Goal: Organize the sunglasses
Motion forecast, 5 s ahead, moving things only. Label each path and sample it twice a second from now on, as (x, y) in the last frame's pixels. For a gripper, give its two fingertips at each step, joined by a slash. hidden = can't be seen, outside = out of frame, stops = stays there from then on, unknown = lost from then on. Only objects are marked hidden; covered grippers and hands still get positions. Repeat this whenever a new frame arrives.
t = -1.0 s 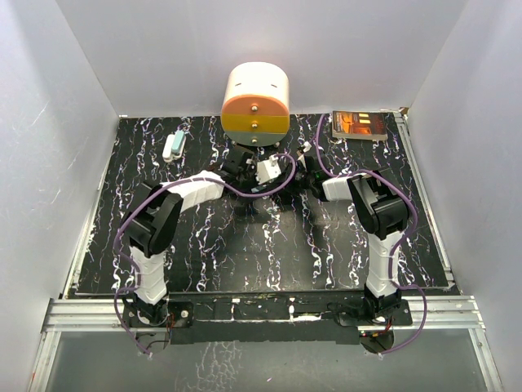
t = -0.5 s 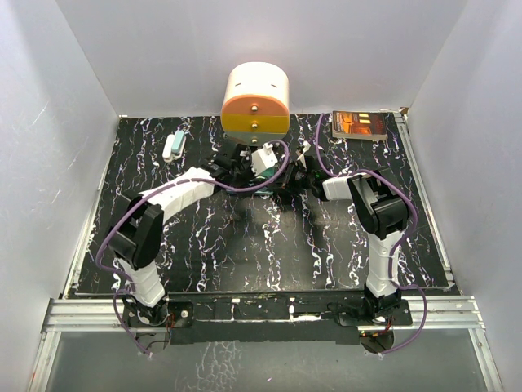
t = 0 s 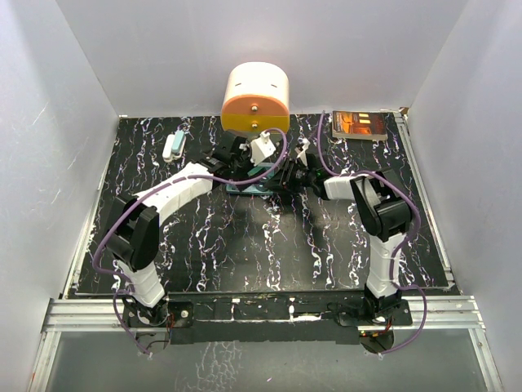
blue glasses case with teal lining: (250, 179) (250, 179) (250, 179) (250, 179) (250, 179) (250, 179) (249, 181) (249, 184) (249, 187) stops
robot's left gripper: (232, 155)/(248, 178) (231, 140)/(250, 162) (237, 139)/(256, 160) (236, 135)/(255, 154) (237, 141)/(256, 159) (238, 142)/(257, 160) (238, 143)/(258, 161) (241, 147)/(260, 164) (243, 158)/(262, 174) (249, 166)/(268, 182) (257, 171)/(275, 187)
robot's right gripper: (266, 184)/(270, 187) (280, 178)/(283, 179) (276, 182)/(283, 185) (274, 184)/(280, 187) (273, 186)/(278, 187) (270, 186)/(275, 187) (271, 187)/(274, 188) stops

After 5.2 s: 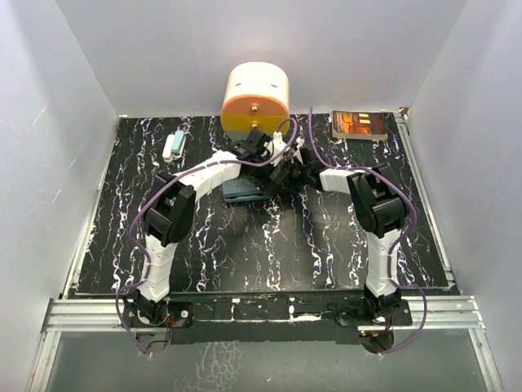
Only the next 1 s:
blue glasses case with teal lining: (247, 190) (246, 195) (244, 201)
robot's left gripper: (255, 178)/(273, 194) (256, 181)/(273, 197) (252, 189)/(270, 205)
robot's right gripper: (270, 190)/(272, 191) (273, 191)/(277, 194) (276, 195)/(280, 198)

